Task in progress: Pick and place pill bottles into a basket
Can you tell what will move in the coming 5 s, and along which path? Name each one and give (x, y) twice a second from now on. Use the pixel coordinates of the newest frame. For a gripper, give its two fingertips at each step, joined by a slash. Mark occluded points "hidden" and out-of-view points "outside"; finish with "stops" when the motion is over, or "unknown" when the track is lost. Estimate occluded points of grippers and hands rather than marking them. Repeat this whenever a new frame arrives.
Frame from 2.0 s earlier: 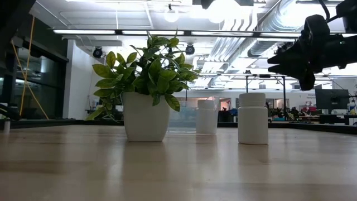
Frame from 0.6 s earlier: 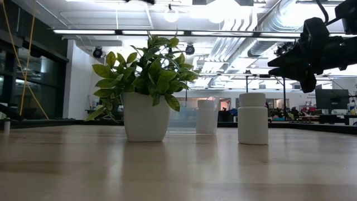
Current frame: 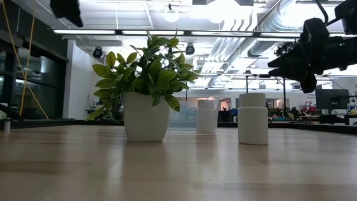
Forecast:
robot's left gripper: (81, 28)/(79, 16) (53, 43)/(49, 29) (20, 65)/(6, 47) (16, 65)/outside outside outside outside outside outside outside outside
robot's right gripper: (268, 66)/(269, 72) (268, 66)/(269, 73) (268, 66)/(269, 73) (268, 67)/(269, 73) (268, 67)/(269, 74) (269, 70)/(270, 77) (269, 71)/(270, 77) stops

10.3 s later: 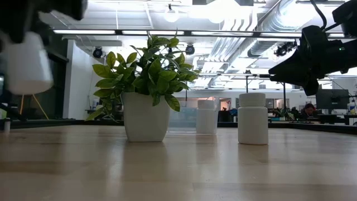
white pill bottle: (26, 59) (85, 26) (133, 0) hidden hidden (163, 1) (178, 15) (184, 29) (188, 41) (191, 39) (189, 44)
robot's left gripper: (26, 61)/(19, 43) (68, 36)/(67, 12) outside outside outside (155, 2)/outside (171, 18)/(173, 2) (178, 32)/(180, 19) (180, 44)/(182, 36) (184, 41)/(186, 33) (182, 46)/(182, 40)

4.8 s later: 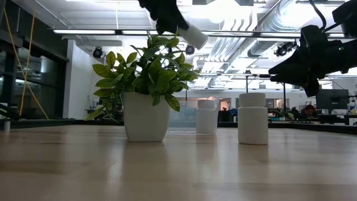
white pill bottle: (192, 35) (187, 54) (179, 73) (170, 95) (166, 104) (165, 110) (165, 114) stops
robot's left gripper: (185, 37)/(186, 29) (187, 50)/(187, 44) (172, 75)/(171, 72) (168, 91)/(164, 89) (163, 98)/(158, 97) (166, 100)/(160, 99) (164, 107)/(159, 106) (166, 107)/(158, 106) (176, 86)/(171, 84) (208, 43)/(210, 30) (220, 2)/outside

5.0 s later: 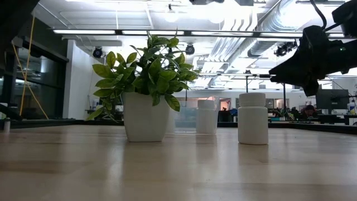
robot's left gripper: (220, 2)/outside outside (122, 24)/(123, 17) (94, 36)/(91, 28) (91, 38)/(87, 31) (92, 46)/(91, 44) (92, 46)/(91, 45) stops
robot's right gripper: (269, 74)/(270, 80) (270, 73)/(270, 79) (270, 73)/(270, 79) (269, 70)/(270, 77) (267, 51)/(266, 59) (267, 46)/(266, 54) (267, 49)/(266, 56) (270, 31)/(265, 52) (258, 11)/(253, 29) (275, 17)/(266, 38) (310, 31)/(291, 55)

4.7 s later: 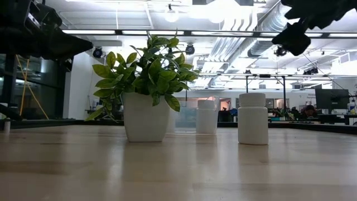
robot's left gripper: (92, 47)/(91, 46) (92, 48)/(91, 45) (93, 49)/(91, 44) (92, 47)/(92, 46) (93, 52)/(92, 50) (94, 57)/(92, 53) stops
robot's right gripper: (284, 17)/(272, 40) (313, 46)/(293, 66) (284, 53)/(266, 68) (260, 72)/(244, 82) (255, 89)/(239, 95) (256, 94)/(239, 97) (255, 99)/(238, 103) (249, 97)/(236, 102) (251, 97)/(240, 106) (254, 98)/(239, 104) (248, 96)/(233, 103)

